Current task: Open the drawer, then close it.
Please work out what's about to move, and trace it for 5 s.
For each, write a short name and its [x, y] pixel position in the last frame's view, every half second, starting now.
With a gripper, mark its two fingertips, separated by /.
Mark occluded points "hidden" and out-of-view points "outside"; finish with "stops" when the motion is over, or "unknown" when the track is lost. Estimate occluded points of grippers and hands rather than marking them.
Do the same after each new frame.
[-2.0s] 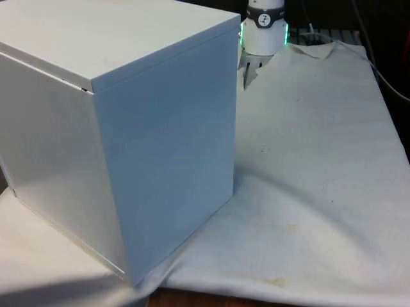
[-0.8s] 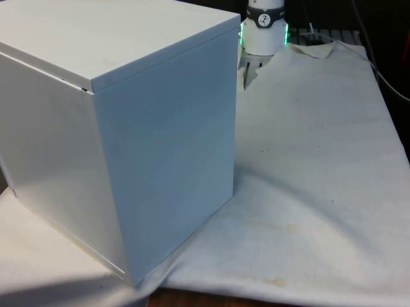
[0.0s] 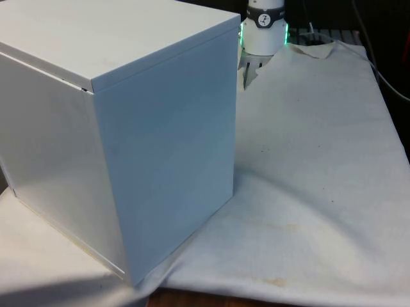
robot gripper: outside outside outside outside outside [208, 9]/[233, 13] [198, 10]/[223, 15] [188, 12]/[213, 17] [181, 13]/[205, 18] [181, 14]/[195, 17] [183, 15]/[188, 16]

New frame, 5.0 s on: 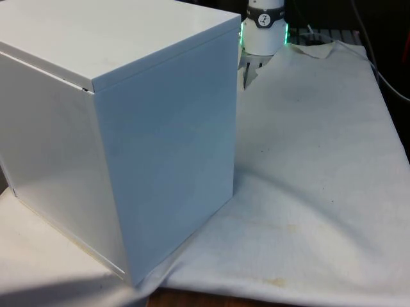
white drawer: hidden hidden [118, 42] [121, 42] [132, 39] [146, 34] [160, 30] [169, 27] [174, 26] [179, 24] [171, 31]
robot gripper: [183, 15]/[188, 16] [183, 14]/[189, 15] [184, 12]/[189, 14] [188, 13]/[193, 14] [197, 11]/[202, 12] [208, 7]/[213, 8] [219, 4]/[224, 5] [226, 2]/[232, 4] [231, 2]/[237, 3] [235, 2]/[242, 3] [228, 6]/[249, 8]

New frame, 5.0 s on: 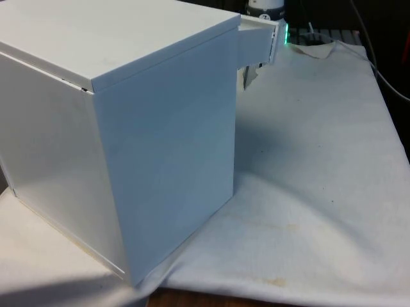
robot gripper: [228, 6]/[249, 8] [234, 15]/[260, 15] [243, 19]/[268, 14] [252, 18]/[265, 19] [250, 18]/[258, 20] [247, 19]/[253, 21] [243, 20]/[247, 22] [237, 21]/[242, 22] [231, 20]/[236, 22] [225, 18]/[231, 20] [220, 17]/[225, 19]

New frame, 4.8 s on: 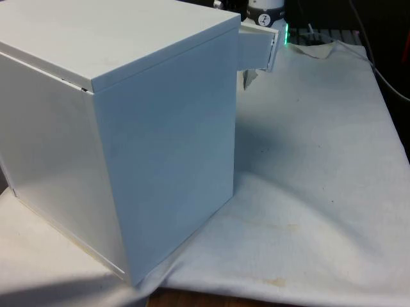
white drawer: [170, 33] [166, 33] [161, 32] [155, 32] [144, 34] [135, 36] hidden hidden hidden hidden hidden
robot gripper: [222, 18]/[227, 20] [218, 15]/[224, 17] [215, 12]/[220, 14] [211, 8]/[216, 10] [204, 7]/[209, 9] [193, 9]/[198, 11] [183, 14]/[188, 15] [181, 14]/[188, 16] [177, 12]/[195, 16] [176, 10]/[200, 15] outside

